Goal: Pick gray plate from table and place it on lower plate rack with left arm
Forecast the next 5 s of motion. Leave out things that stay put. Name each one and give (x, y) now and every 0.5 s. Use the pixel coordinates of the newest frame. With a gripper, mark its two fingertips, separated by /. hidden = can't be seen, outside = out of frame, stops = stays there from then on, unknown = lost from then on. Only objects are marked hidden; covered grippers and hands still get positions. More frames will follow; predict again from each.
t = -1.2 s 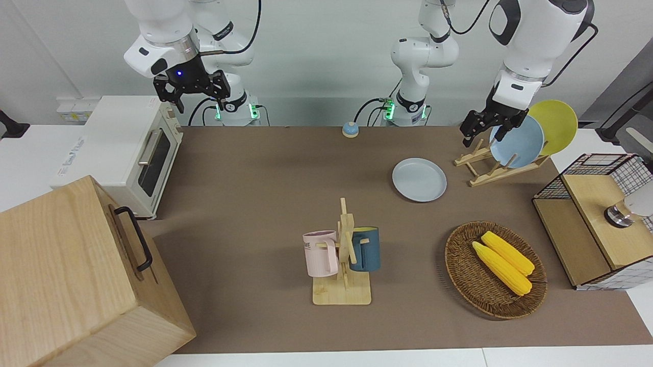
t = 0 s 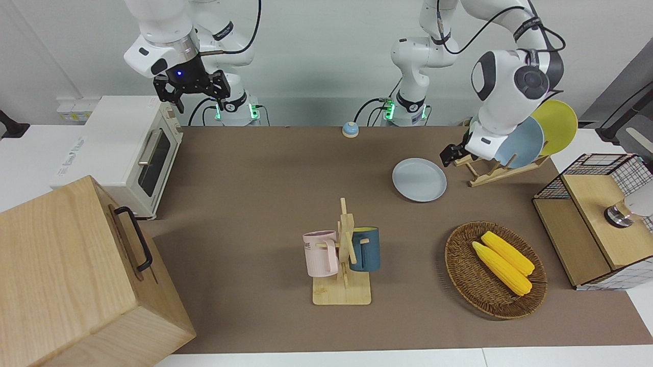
gray plate: (419, 179) (419, 179) (419, 179) (419, 180) (419, 181) (422, 187) (429, 189) (454, 173) (475, 158) (480, 154) (486, 150)
right gripper: (445, 166)/(470, 162) (436, 175)/(455, 173) (428, 181)/(443, 181) (430, 181)/(439, 182) (432, 181)/(437, 183) (435, 182)/(440, 184) (444, 178)/(448, 181) (466, 160)/(470, 162) (481, 148)/(486, 150) (485, 148)/(490, 149) (488, 149)/(493, 149)

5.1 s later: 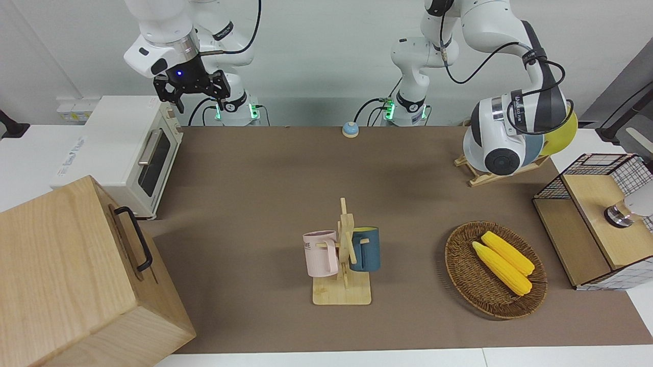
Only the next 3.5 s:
right gripper: (489, 149)/(494, 149) (481, 154)/(486, 154) (479, 155)/(485, 155) (473, 157)/(490, 153) (465, 162)/(490, 155) (456, 164)/(483, 156) (456, 161)/(483, 152) (459, 149)/(489, 140)

